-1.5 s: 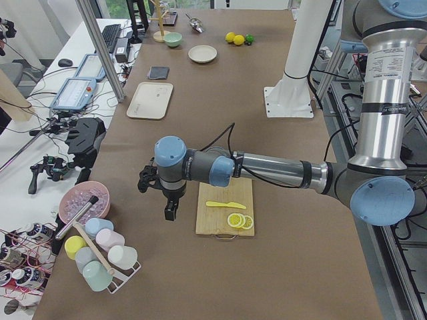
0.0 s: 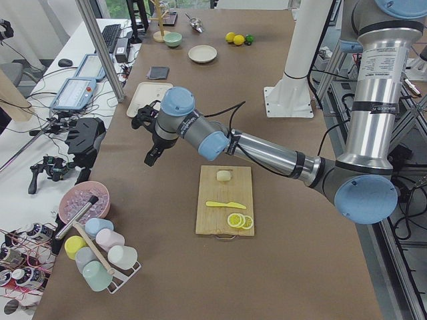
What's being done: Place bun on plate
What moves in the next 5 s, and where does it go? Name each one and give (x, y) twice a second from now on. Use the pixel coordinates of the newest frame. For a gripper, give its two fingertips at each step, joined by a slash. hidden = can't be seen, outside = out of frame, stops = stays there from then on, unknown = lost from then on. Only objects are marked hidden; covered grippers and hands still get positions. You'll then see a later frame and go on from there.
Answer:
round cream plate: (202, 53) (202, 53) (202, 53) (202, 53) (201, 54) (201, 54) (202, 61) (205, 75) (209, 92) (211, 102) (211, 103)
robot's left gripper: (150, 164)/(164, 146) (154, 162)/(168, 145) (155, 162)/(168, 145) (155, 162)/(169, 145) (157, 162)/(170, 146) (158, 163)/(171, 147) (158, 164)/(172, 147) (159, 165)/(172, 148) (159, 166)/(173, 149) (160, 168)/(173, 151) (179, 170)/(187, 151)
robot's right gripper: (215, 8)/(215, 4) (209, 23)/(209, 19) (203, 39)/(204, 35) (205, 50)/(207, 46) (206, 52)/(208, 50) (206, 50)/(206, 50) (206, 53)/(206, 53) (212, 72)/(212, 72) (217, 92)/(218, 92) (215, 93)/(217, 92) (205, 69)/(210, 65)

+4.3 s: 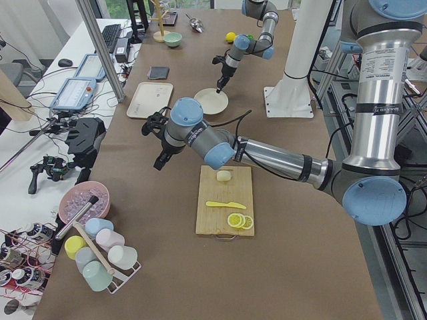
pale bun: (223, 175) (223, 175) (223, 175) (223, 175) (223, 175) (223, 175) (220, 162) (216, 147) (211, 115) (212, 108) (212, 101)
robot's left gripper: (159, 167)/(173, 150) (166, 170)/(178, 152) (197, 178)/(202, 159) (217, 187)/(221, 170) (222, 185)/(225, 169) (223, 183)/(226, 172) (223, 174)/(224, 172) (216, 150)/(216, 148) (213, 118)/(214, 117) (218, 101)/(218, 100) (216, 103)/(216, 97)
robot's right gripper: (217, 95)/(218, 94) (210, 83)/(214, 80) (200, 52)/(205, 47) (200, 33)/(203, 27) (204, 23)/(205, 17) (205, 22)/(206, 16) (205, 21)/(206, 16) (205, 21)/(206, 15) (207, 21)/(209, 15) (208, 18)/(210, 12) (210, 17)/(211, 11)

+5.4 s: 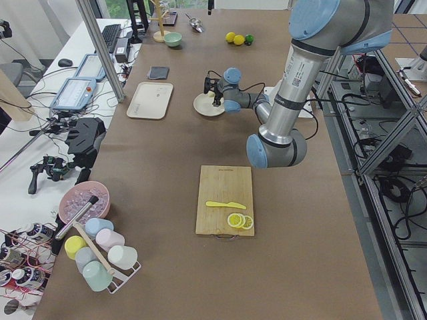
pale bun: (213, 95) (209, 97) (206, 99) stops
robot's left gripper: (212, 105)/(213, 94) (209, 104)/(210, 92) (203, 103)/(205, 89) (181, 119)/(189, 106) (164, 168)/(178, 154) (180, 216)/(191, 195) (205, 237)/(213, 213) (208, 248)/(215, 224) (202, 249)/(210, 225) stops
robot's right gripper: (210, 17)/(211, 11) (210, 17)/(212, 11) (213, 12)/(214, 6) (221, 6)/(221, 1) (226, 7)/(225, 1) stops

